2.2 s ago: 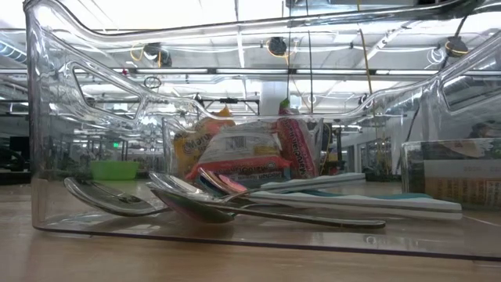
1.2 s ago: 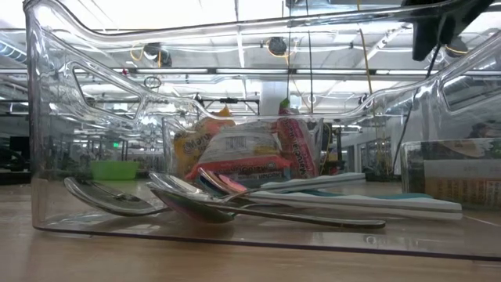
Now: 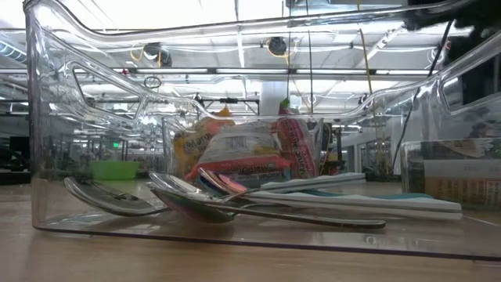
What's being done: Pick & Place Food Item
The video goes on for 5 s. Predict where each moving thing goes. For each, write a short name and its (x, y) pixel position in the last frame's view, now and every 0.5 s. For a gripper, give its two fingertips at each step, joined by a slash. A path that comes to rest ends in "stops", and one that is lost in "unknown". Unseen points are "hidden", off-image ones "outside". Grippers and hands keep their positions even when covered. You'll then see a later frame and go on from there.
white and brown snack bar: (467, 173) (465, 173) (460, 173) (453, 174) (446, 174) (446, 127) (406, 55) (344, 1) hidden hidden hidden
robot's right gripper: (483, 78)/(459, 104) outside outside outside/(493, 202) (485, 194)/(468, 195) (496, 162)/(476, 168) (454, 64)/(450, 97) outside/(325, 10) outside/(298, 1) outside/(293, 11) outside/(293, 12)

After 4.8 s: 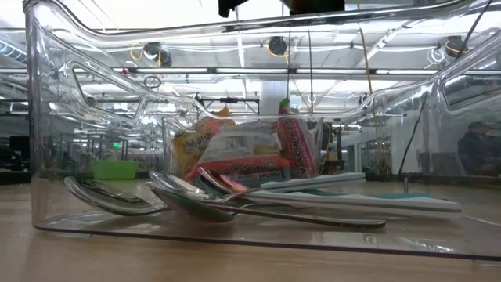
robot's right gripper: outside/(292, 12) outside/(293, 12) outside/(293, 12) outside/(292, 11) outside outside outside outside outside outside outside

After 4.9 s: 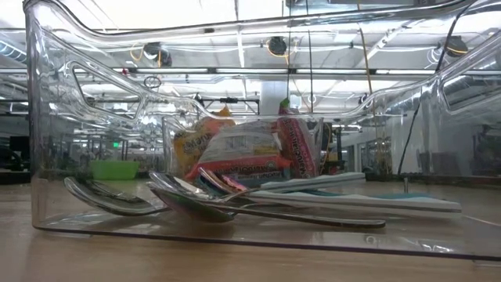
white and brown snack bar: hidden hidden hidden (263, 10) (261, 81) (262, 111) hidden hidden hidden hidden hidden
robot's right gripper: outside outside outside outside/(283, 2) (264, 62)/(268, 68) (272, 89)/(272, 93) (274, 110)/(272, 112) (276, 114)/(274, 115) (280, 125)/(278, 126) (276, 125)/(275, 125) (275, 122)/(274, 121)

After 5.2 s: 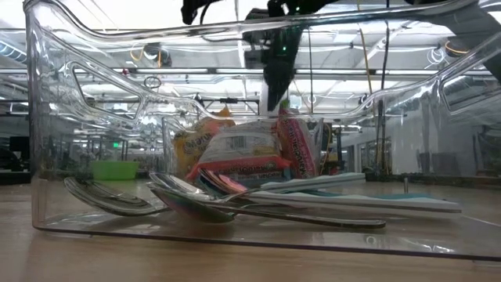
robot's left gripper: outside (187, 21)/outside outside (65, 19)/outside outside outside outside outside outside outside outside
robot's right gripper: (273, 110)/(274, 111) (247, 45)/(255, 60) outside/(257, 13) outside outside outside outside outside outside outside outside

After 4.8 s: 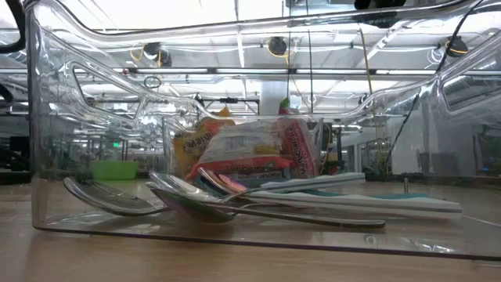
red and white snack packet: hidden hidden hidden (31, 119) (95, 95) (150, 44) (170, 58) (190, 72) (209, 85) (225, 93) (232, 99)
robot's left gripper: outside outside outside (34, 77)/(34, 77) (88, 71)/(88, 71) (147, 13)/(147, 13) (197, 24)/(197, 24) (212, 57)/(212, 57) (219, 59)/(219, 59) (220, 62)/(220, 62) (227, 75)/(227, 75)

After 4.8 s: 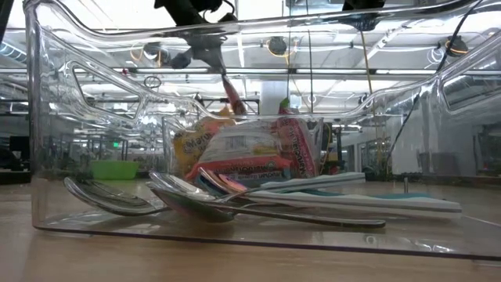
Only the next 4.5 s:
red and white snack packet: (234, 97) (230, 101) (215, 106) (211, 115) (212, 120) hidden hidden hidden hidden hidden
robot's left gripper: (225, 72)/(225, 72) (225, 76)/(225, 76) (219, 85)/(219, 85) (213, 94)/(213, 94) (214, 98)/(214, 98) (218, 107)/(218, 107) (221, 119)/(221, 119) (217, 121)/(221, 119) (213, 113)/(226, 107) (223, 3)/outside

